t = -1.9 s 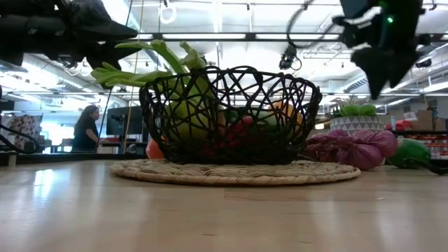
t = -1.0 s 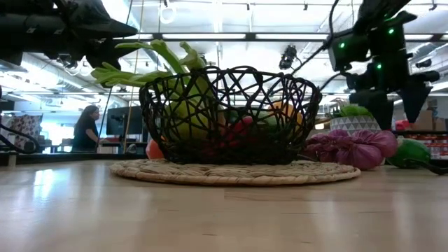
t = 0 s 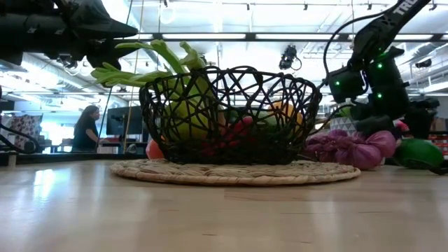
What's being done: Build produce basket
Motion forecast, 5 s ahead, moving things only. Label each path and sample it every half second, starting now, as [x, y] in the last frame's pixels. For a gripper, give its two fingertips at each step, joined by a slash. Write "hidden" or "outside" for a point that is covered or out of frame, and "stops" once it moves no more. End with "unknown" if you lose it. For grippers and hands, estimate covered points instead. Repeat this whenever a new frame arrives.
green lime: [419, 154] [412, 137] [349, 89] [275, 48] [260, 58] [253, 87] [253, 104] stops
robot's left gripper: [141, 45]/[136, 33] [142, 44]/[137, 33] [142, 45]/[137, 33] [145, 48]/[141, 38] [143, 47]/[139, 36] [137, 48]/[133, 40] [148, 55]/[147, 50] [161, 57]/[164, 54] [142, 83]/[148, 80] [143, 120]/[139, 123] [158, 124]/[152, 128]
robot's right gripper: [402, 159]/[426, 149] [394, 140]/[411, 134] [338, 86]/[355, 91] [266, 37]/[279, 58] [249, 57]/[264, 77] [243, 55]/[261, 75] [237, 45]/[254, 65] [231, 46]/[250, 57] [227, 43]/[244, 54] [228, 50]/[244, 60] [230, 53]/[246, 62]

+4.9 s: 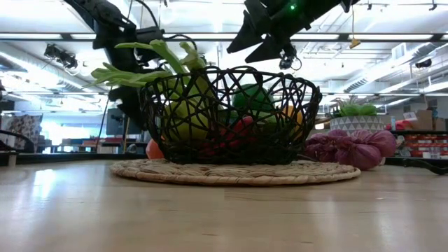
large orange fruit: [160, 149] [160, 149] [161, 149] [162, 149] [164, 149] [165, 149] [165, 149] [168, 149] stops
robot's left gripper: [153, 126]/[146, 130] [155, 140]/[149, 143] [151, 139]/[146, 145] [144, 140]/[137, 147] [151, 135]/[145, 144] [156, 134]/[151, 143] [167, 131]/[161, 140] [169, 140]/[166, 148] [168, 140]/[166, 147] [157, 118]/[157, 121] [160, 94]/[162, 96]
robot's right gripper: [229, 52]/[246, 62] [231, 55]/[247, 64] [235, 68]/[252, 75] [235, 68]/[251, 75] [235, 67]/[251, 75] [235, 67]/[251, 75] [235, 67]/[251, 75] [235, 67]/[251, 75] [236, 68]/[251, 76] [236, 70]/[252, 77] [230, 50]/[245, 59]

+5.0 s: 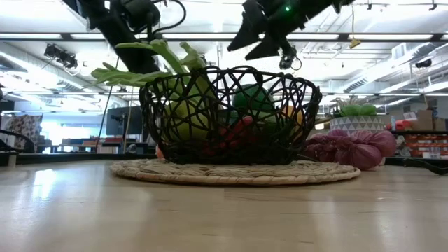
large orange fruit: [169, 149] [169, 149] [169, 149] [168, 149] [165, 145] [177, 117] [197, 69] [217, 22] [216, 27] [222, 38] [255, 72]
robot's left gripper: [160, 94]/[162, 96] [163, 108]/[165, 106] [170, 129]/[177, 124] [170, 145]/[177, 142] [164, 150]/[172, 151] [165, 108]/[174, 102] [206, 53]/[211, 26] [224, 37]/[226, 10] [224, 39]/[228, 18] [222, 40]/[224, 23] [225, 28]/[229, 8]
robot's right gripper: [230, 50]/[245, 59] [231, 46]/[246, 55] [232, 48]/[247, 56] [236, 54]/[250, 61] [236, 54]/[250, 62] [240, 55]/[253, 63] [242, 16]/[254, 31] outside/[248, 20] outside/[228, 19] [199, 24]/[215, 46] [214, 64]/[230, 77]

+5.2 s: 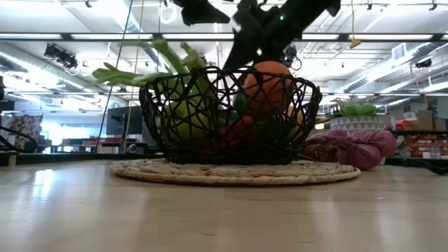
robot's left gripper: [229, 21]/outside [222, 35]/[229, 13] [203, 53]/[206, 36] [184, 33]/[183, 9] [165, 41]/[161, 15] [163, 41]/[157, 11] [163, 43]/[159, 14] [163, 43]/[159, 14] [163, 42]/[160, 13] [163, 41]/[160, 12] [164, 35]/[160, 5]
robot's right gripper: [222, 72]/[237, 84] [247, 40]/[260, 53] [268, 67]/[281, 74] [273, 89]/[287, 95] [267, 117]/[282, 119] [268, 142]/[284, 145] [267, 145]/[282, 147] [270, 147]/[285, 149] [274, 136]/[286, 138] [265, 74]/[276, 85] [253, 31]/[263, 50]

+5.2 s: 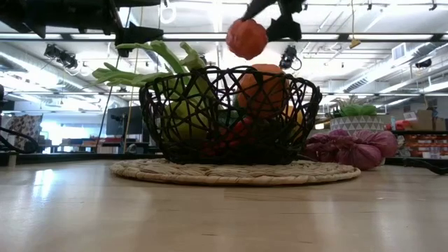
red lobed fruit: [246, 39] [239, 72] [237, 85] stops
robot's left gripper: [164, 31]/[160, 1] [164, 31]/[161, 2] [164, 37]/[161, 9] [164, 38]/[162, 9] [163, 45]/[161, 17] [163, 45]/[161, 17] [163, 45]/[161, 17] [163, 45]/[161, 16] [162, 48]/[161, 20] stops
robot's right gripper: [245, 22]/[256, 45] [241, 29]/[256, 54] [268, 81]/[283, 86] [283, 130]/[294, 133] [278, 156]/[288, 157] [280, 157]/[286, 155] [278, 121]/[282, 122] [276, 133]/[283, 134] [280, 162]/[288, 162] [278, 149]/[281, 148] [266, 80]/[269, 84]

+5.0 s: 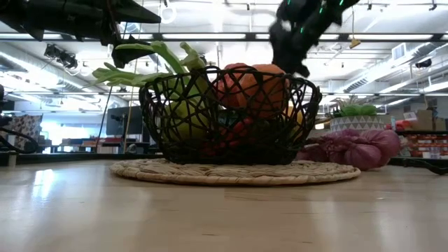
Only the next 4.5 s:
string of purple onions: [348, 149] [348, 149] [348, 149] [348, 149] [348, 149] [349, 148] [355, 139] [346, 124] [306, 66] [273, 61]
robot's right gripper: [266, 80]/[269, 84] [258, 60]/[263, 68] [295, 91]/[308, 95] [344, 113]/[357, 110] [340, 135]/[355, 130] [342, 152]/[358, 148] [342, 158]/[353, 155] [341, 146]/[347, 145] [290, 73]/[296, 75] [247, 56]/[253, 61]

